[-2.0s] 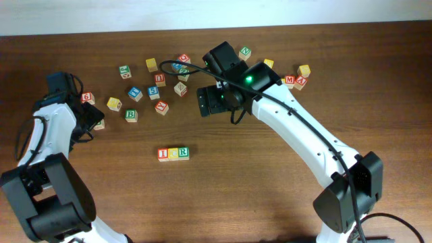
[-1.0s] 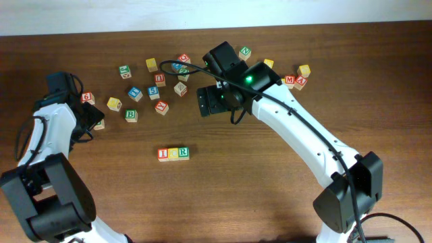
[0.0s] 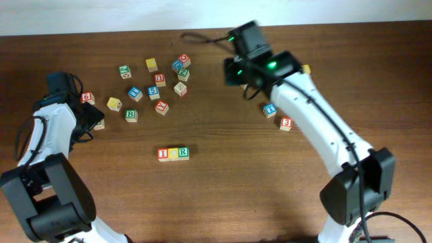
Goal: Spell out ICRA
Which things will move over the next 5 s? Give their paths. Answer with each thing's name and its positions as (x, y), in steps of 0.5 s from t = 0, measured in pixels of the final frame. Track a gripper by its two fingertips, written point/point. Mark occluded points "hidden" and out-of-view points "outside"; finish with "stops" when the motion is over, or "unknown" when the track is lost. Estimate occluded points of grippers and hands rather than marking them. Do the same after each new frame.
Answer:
red letter A block: hidden hidden (300, 84) (304, 87) (306, 88) (306, 88) (308, 89) (308, 90) (308, 90) (308, 90) hidden
red letter M block: hidden hidden (289, 84) (285, 94) (281, 98) stops
yellow letter block: hidden hidden (279, 84) (279, 84) (268, 83) (264, 82) stops
red letter block: hidden hidden (269, 84) (268, 83) (259, 82) (255, 80) stops
robot's right gripper: (236, 69)/(236, 69) (278, 62)/(279, 62) (290, 72)/(290, 72) (292, 86)/(295, 87) (273, 89)/(284, 90) (273, 80)/(287, 81) (291, 77)/(309, 78) (290, 91)/(318, 93) (292, 89)/(316, 91) (296, 90)/(313, 92) (297, 92)/(312, 94)

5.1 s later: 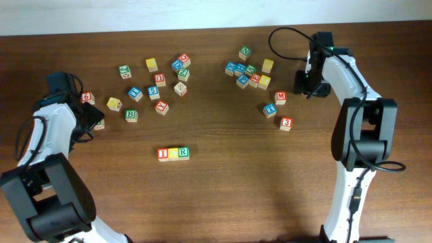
red letter A block: hidden (307, 89) (307, 89) (310, 85) (300, 90) (265, 108) (242, 121) (235, 129) (227, 138) (219, 140) hidden
robot's right gripper: (297, 91)/(312, 93) (299, 88)/(312, 89) (301, 88)/(311, 89) (306, 87)/(310, 87) (307, 84)/(311, 85) (258, 108)/(262, 107) (226, 122)/(230, 121) (224, 130)/(228, 130) (224, 138)/(227, 137) (210, 146)/(216, 145) (208, 149)/(216, 147)

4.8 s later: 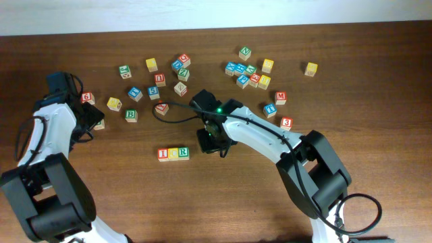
robot's right gripper: (209, 148)/(214, 147) (205, 150)/(220, 147) (196, 139)/(224, 132) (207, 127)/(235, 121) (214, 127)/(234, 123) (212, 127)/(240, 121) (220, 131)/(235, 127) (220, 142)/(232, 139) (215, 150)/(226, 148) stops

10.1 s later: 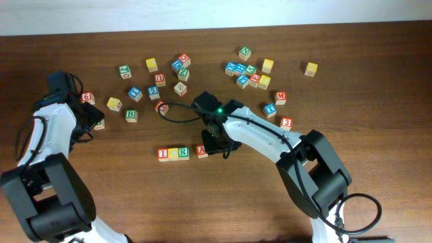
robot's right gripper: (212, 150)/(224, 148) (212, 151)/(224, 148) (208, 154)/(220, 152) (206, 155)/(218, 153) (205, 155)/(217, 153) (204, 156)/(216, 154) (205, 151)/(217, 148) (206, 153)/(218, 151) (204, 154)/(216, 152) (213, 151)/(218, 150) (215, 151)/(216, 151)

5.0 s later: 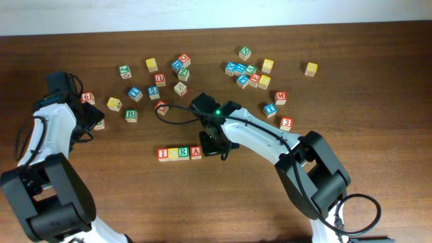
robot's right gripper: (215, 151)/(216, 151) (216, 151)/(216, 151) (217, 152)/(217, 152) (206, 151)/(207, 151) (201, 153)/(202, 153) (203, 155)/(203, 155) (203, 156)/(204, 156) (202, 156)/(202, 155) (201, 155)/(203, 155) (223, 135)/(225, 135) (242, 110)/(256, 109)

